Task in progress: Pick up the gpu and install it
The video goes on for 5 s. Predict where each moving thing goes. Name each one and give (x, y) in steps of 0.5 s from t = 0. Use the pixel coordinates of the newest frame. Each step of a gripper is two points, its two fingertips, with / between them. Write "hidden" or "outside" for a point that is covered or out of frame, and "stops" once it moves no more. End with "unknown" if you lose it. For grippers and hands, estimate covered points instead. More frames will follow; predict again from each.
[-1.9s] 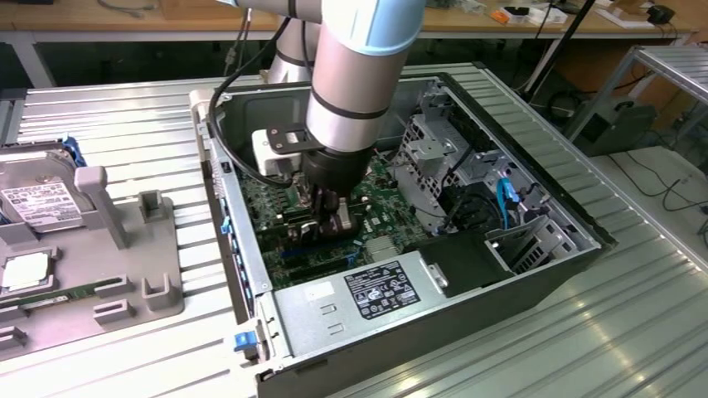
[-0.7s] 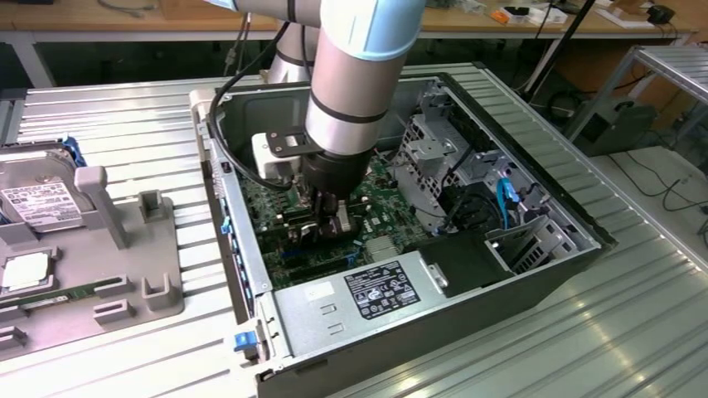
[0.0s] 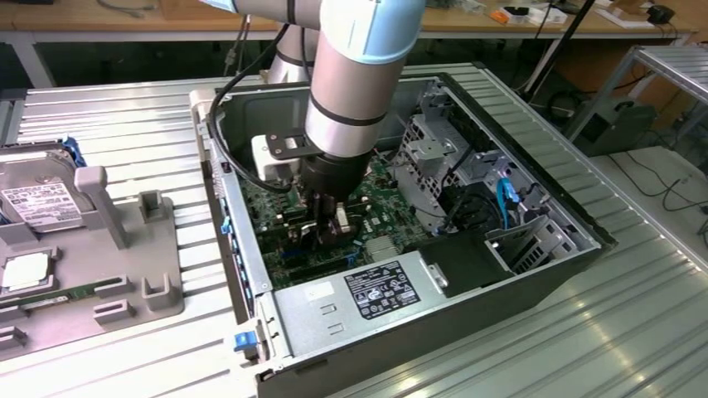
gripper: (312, 222)/(320, 243) (313, 210)/(322, 235) (313, 201)/(323, 226) (317, 212)/(318, 216) (318, 214)/(318, 214) (318, 213)/(318, 214) (318, 213)/(318, 214) (315, 214)/(315, 214) (311, 212)/(312, 212) (308, 211)/(309, 211) (303, 210)/(303, 211)

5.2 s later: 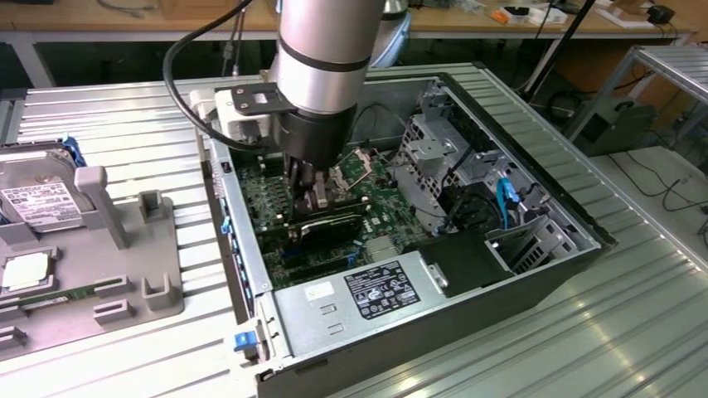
gripper: (297, 211)/(298, 212) (287, 212)/(287, 213) (278, 212)/(278, 212) (267, 214)/(267, 214) (259, 215)/(259, 216) (254, 216)/(254, 217) (254, 219)/(254, 219) (254, 220)/(254, 221) (257, 221)/(257, 221) (274, 217)/(274, 218) (284, 215)/(284, 215)

